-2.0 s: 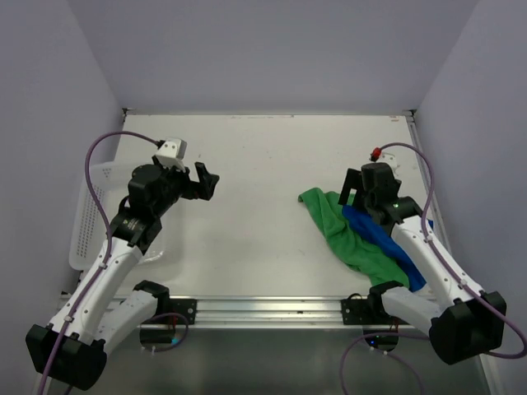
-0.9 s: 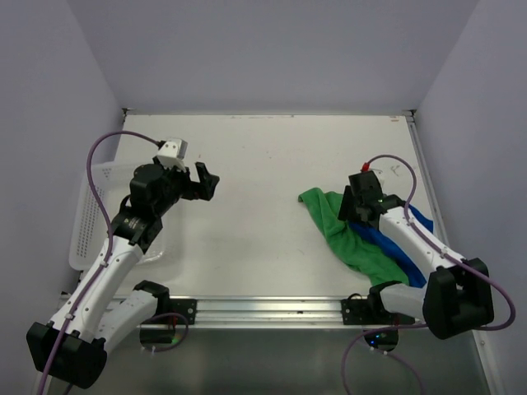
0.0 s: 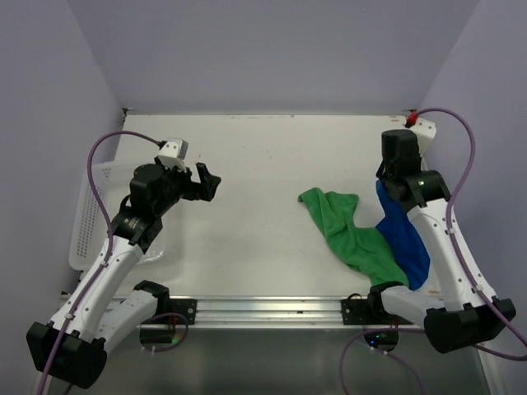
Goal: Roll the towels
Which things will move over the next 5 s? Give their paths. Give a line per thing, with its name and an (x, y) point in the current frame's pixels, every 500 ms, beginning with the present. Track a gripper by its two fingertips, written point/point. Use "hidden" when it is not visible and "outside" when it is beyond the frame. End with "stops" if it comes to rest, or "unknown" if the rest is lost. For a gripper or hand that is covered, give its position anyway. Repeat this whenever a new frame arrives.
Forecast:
blue towel: (404, 233) (392, 191) (365, 157) (296, 160) (271, 215) (270, 216) stops
green towel: (352, 236) (353, 236) (356, 238) (361, 242) (361, 242) (361, 242) (362, 241) (364, 231) (368, 172) (418, 168) (413, 181)
robot's right gripper: (394, 168)/(394, 168) (427, 111)/(427, 111) (386, 71)/(386, 71) (282, 83)/(282, 83) (265, 142)/(287, 139) (342, 215)/(366, 223) (335, 234)/(353, 240) (358, 202)/(359, 202) (378, 152)/(379, 152) (421, 124)/(442, 145) (387, 159)/(397, 168)

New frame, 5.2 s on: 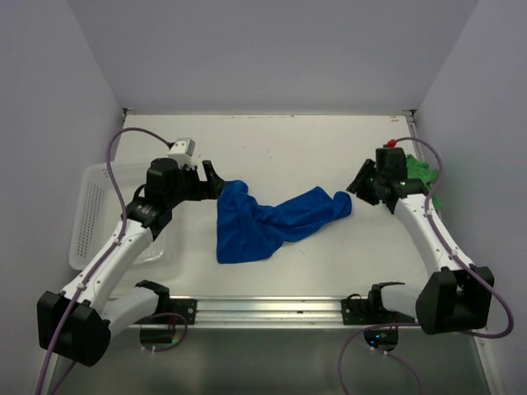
blue towel: (270, 221) (270, 221) (270, 221) (270, 221) (271, 221) (272, 221) (273, 221) (273, 221) (274, 221) (275, 220) (280, 217)
robot's left gripper: (201, 182)/(225, 183) (220, 221)/(241, 218) (226, 244)/(248, 241) (223, 251)/(245, 248) (223, 253)/(243, 249) (221, 254)/(241, 250) (216, 257)/(230, 253) (216, 258)/(229, 254) (222, 257)/(222, 257) (220, 244)/(220, 244) (216, 215)/(216, 215)
robot's right gripper: (350, 188)/(359, 194) (335, 196)/(344, 201) (330, 187)/(340, 191) (337, 198)/(338, 199) (345, 189)/(345, 189) (371, 208)/(371, 208) (361, 219)/(361, 219) (361, 218)/(361, 218) (361, 218)/(361, 218) (365, 216)/(365, 216) (369, 202)/(369, 202)

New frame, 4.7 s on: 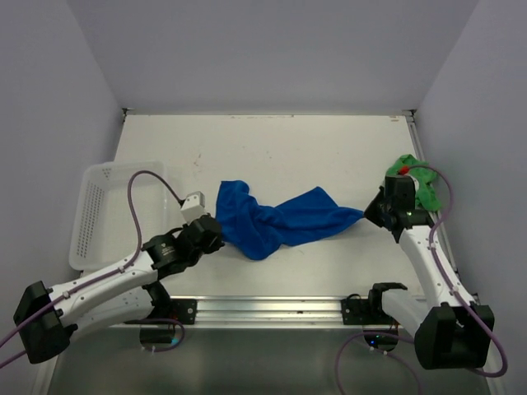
blue towel: (278, 220) (282, 216) (283, 216) (283, 218) (283, 218) (282, 218) (282, 217) (287, 214) (293, 211) (282, 176) (281, 173)
robot's left gripper: (220, 234)/(220, 234) (217, 203)/(217, 203) (220, 193)/(220, 193) (227, 216)/(227, 216) (226, 219)/(226, 219) (222, 220)/(222, 220) (221, 221)/(221, 221) (219, 223)/(219, 223) (213, 215)/(213, 215) (197, 129)/(197, 129) (184, 94)/(184, 94)
robot's right gripper: (367, 213)/(367, 213) (368, 202)/(368, 202) (366, 211)/(366, 211) (363, 237)/(367, 240) (364, 236)/(373, 243) (367, 225)/(374, 232) (364, 223)/(370, 228) (367, 225)/(367, 225) (376, 210)/(376, 210) (385, 159)/(385, 159) (392, 120)/(392, 120)

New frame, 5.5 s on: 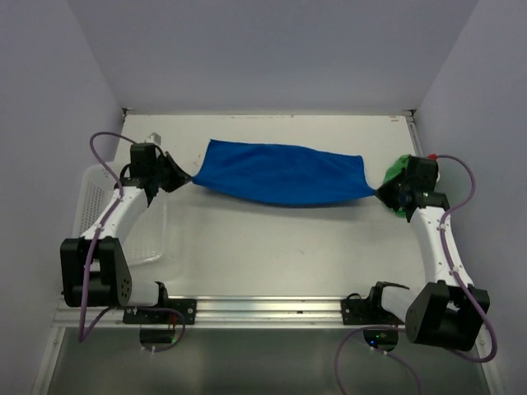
blue towel: (282, 173) (282, 196) (282, 195) (281, 189) (281, 187) stops
robot's left gripper: (191, 177)/(191, 177) (189, 193)/(189, 193) (189, 191)/(189, 191) (191, 176)/(191, 176) (197, 166)/(197, 166) (197, 159)/(197, 159) (199, 159)/(199, 159) (200, 160)/(200, 160) (199, 156)/(205, 152) (189, 148)/(205, 139) (188, 155)/(209, 149)
robot's right gripper: (376, 193)/(376, 193) (369, 223)/(369, 223) (371, 220)/(371, 220) (372, 201)/(372, 201) (372, 191)/(372, 191) (374, 184)/(374, 184) (372, 184)/(372, 184) (369, 181)/(370, 182) (365, 169)/(374, 184) (368, 177)/(378, 188) (364, 197)/(374, 204)

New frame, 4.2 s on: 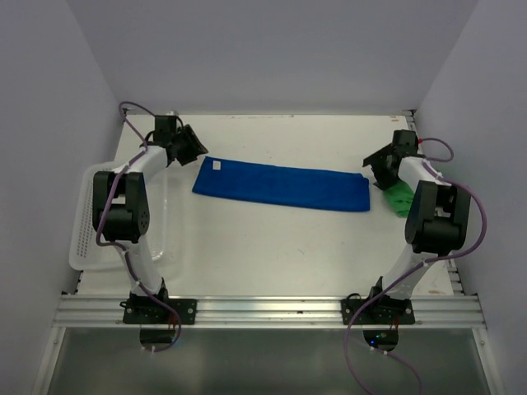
blue towel: (282, 185) (282, 185) (282, 185) (282, 185) (284, 186) (300, 191) (319, 195) (312, 193) (299, 188) (291, 186) (286, 187)
robot's left gripper: (197, 157)/(207, 151) (182, 139)/(201, 131) (194, 163)/(216, 160) (195, 166)/(216, 163) (196, 166)/(218, 163) (198, 167)/(220, 164) (205, 168)/(227, 167) (208, 169)/(229, 168) (209, 168)/(231, 168) (211, 168)/(232, 168) (213, 169)/(235, 169)
robot's right gripper: (365, 167)/(375, 183) (366, 186)/(377, 196) (364, 197)/(373, 204) (363, 195)/(369, 199) (365, 198)/(365, 198) (385, 198)/(385, 198) (407, 197)/(407, 197) (384, 169)/(384, 169) (332, 152)/(332, 152) (288, 146)/(288, 146) (278, 150)/(278, 150)

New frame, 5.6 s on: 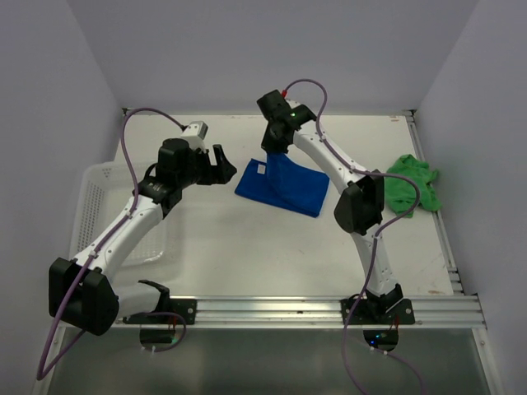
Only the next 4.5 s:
blue towel: (283, 186) (282, 186) (281, 187) (281, 187) (281, 187) (281, 187) (281, 187) (274, 194) (267, 203) (261, 209)
robot's left gripper: (214, 169)/(236, 170) (214, 169)/(236, 170) (215, 169)/(236, 170) (216, 170)/(238, 171) (233, 167)/(248, 167) (258, 173)/(262, 173) (255, 185)/(257, 185) (246, 198)/(248, 197) (237, 221)/(239, 221) (229, 232)/(232, 231)
robot's right gripper: (270, 152)/(270, 152) (264, 154)/(264, 154) (247, 159)/(258, 163) (302, 168)/(310, 173) (319, 199)/(326, 205) (315, 202)/(322, 208) (313, 202)/(320, 208) (315, 208)/(323, 214) (318, 218)/(326, 222) (304, 210)/(313, 212)

